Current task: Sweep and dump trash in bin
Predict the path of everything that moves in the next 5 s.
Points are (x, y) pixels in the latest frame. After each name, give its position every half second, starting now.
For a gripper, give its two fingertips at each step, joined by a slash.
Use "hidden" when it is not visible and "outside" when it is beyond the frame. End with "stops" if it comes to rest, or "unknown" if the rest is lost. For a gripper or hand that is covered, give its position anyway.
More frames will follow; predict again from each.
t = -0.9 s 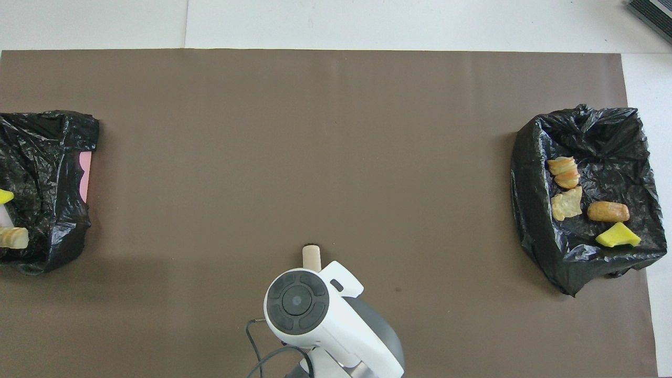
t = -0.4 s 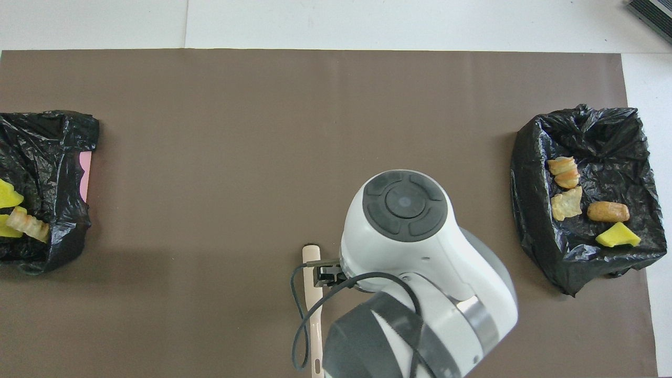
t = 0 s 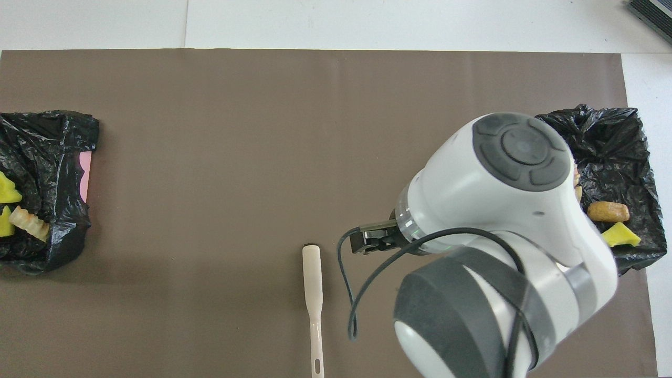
beige dustpan: hidden (5, 163) (54, 91) (215, 104) (296, 119) (326, 136) (333, 146) stops
tan food scrap: (29, 224) (33, 208) stops
robot's left gripper: outside outside (73, 156)/(55, 151) (239, 164)/(223, 163) (318, 182)/(305, 181) (337, 194)/(324, 194) (342, 192)/(319, 193) (317, 169)/(277, 176) (240, 163)/(197, 170) (137, 174)/(89, 175) (77, 164)/(18, 163)
robot's right gripper: (419, 241)/(367, 248) (496, 203)/(445, 213) (579, 180)/(525, 189) (649, 179)/(591, 179) outside/(613, 184) (666, 187)/(606, 185) stops

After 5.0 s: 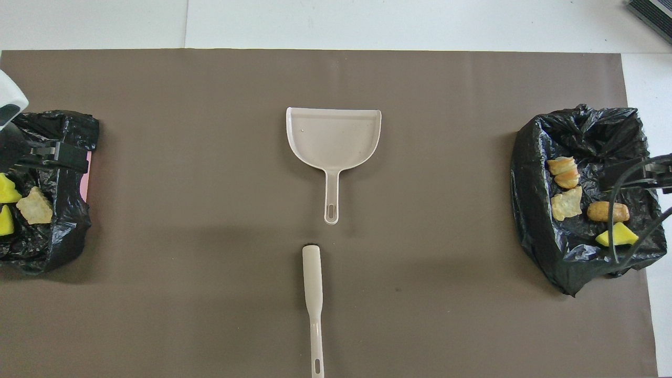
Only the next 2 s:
robot's left gripper: (74, 163)/(15, 162) (41, 158)/outside (35, 146)/outside (35, 148)/outside (37, 156)/outside

